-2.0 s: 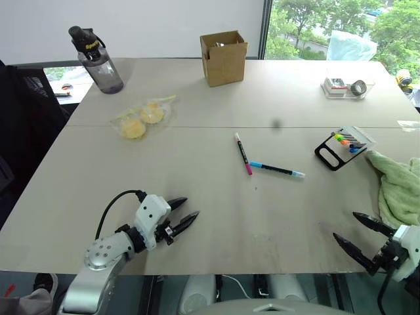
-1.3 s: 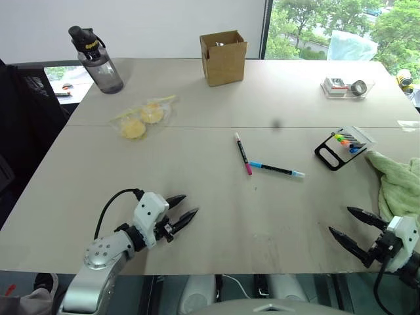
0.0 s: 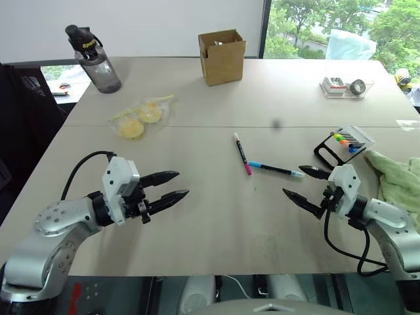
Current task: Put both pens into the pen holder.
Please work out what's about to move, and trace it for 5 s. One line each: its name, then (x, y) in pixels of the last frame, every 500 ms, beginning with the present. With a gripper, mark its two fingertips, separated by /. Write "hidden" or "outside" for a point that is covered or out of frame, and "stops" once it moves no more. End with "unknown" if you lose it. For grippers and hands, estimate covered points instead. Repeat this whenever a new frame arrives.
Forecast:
black pen with blue cap: (277, 169) (277, 169) (276, 165) (264, 153) (231, 146) (233, 166) (246, 175) (252, 167) (292, 148) (326, 135) (347, 130)
left gripper: (180, 173)/(190, 190) (181, 174)/(190, 192) (184, 164)/(194, 180) (195, 134)/(206, 138) (214, 133)/(218, 133) (229, 145)/(232, 145) (251, 156)/(255, 164) (250, 141)/(259, 163) (238, 134)/(252, 162) (247, 131)/(261, 161) (253, 129)/(267, 160)
right gripper: (299, 167)/(282, 189) (299, 164)/(286, 182) (289, 169)/(287, 174) (278, 161)/(276, 166) (247, 156)/(245, 162) (244, 164)/(239, 181) (243, 160)/(236, 187) (246, 159)/(242, 174) (281, 145)/(277, 151) (312, 129)/(309, 136) (332, 122)/(329, 129)

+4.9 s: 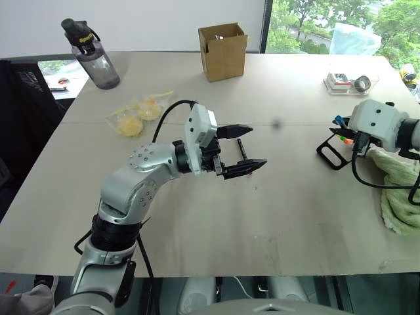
black pen with pink cap: (243, 154) (243, 154) (243, 154) (243, 154) (243, 154) (243, 154) (243, 154) (233, 153) hidden (265, 148) (271, 149)
left gripper: (253, 129)/(267, 160) (253, 129)/(267, 161) (253, 129)/(267, 161) (252, 130)/(267, 162) (238, 137)/(255, 156) (234, 145)/(250, 154) (236, 148)/(248, 149) (230, 148)/(235, 148) (228, 143)/(232, 144) (263, 142)/(266, 146) (276, 143)/(278, 147)
right gripper: (332, 121)/(329, 129) (334, 125)/(331, 132) (336, 119)/(330, 133) (339, 106)/(324, 134) (322, 139)/(306, 165) (318, 159)/(303, 183) (326, 161)/(310, 184) (330, 159)/(312, 183) (326, 153)/(307, 174) (294, 141)/(277, 153) (279, 131)/(272, 136)

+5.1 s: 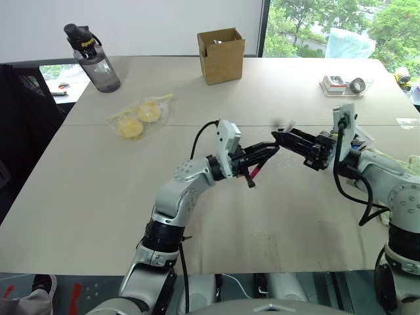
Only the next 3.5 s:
black pen with pink cap: (272, 150) (288, 143) (340, 111) (348, 119) (349, 129) (352, 135) stops
left gripper: (277, 143)/(280, 147) (262, 136)/(278, 156) (264, 128)/(276, 154) (267, 131)/(279, 157) (267, 132)/(279, 159) (265, 133)/(278, 160) (256, 135)/(269, 161) (204, 178)/(220, 197)
right gripper: (277, 130)/(272, 133) (288, 125)/(283, 128) (331, 96)/(327, 105) (336, 106)/(332, 115) (338, 112)/(332, 127) (343, 105)/(332, 136) (322, 115)/(308, 147) (327, 173)/(307, 194)

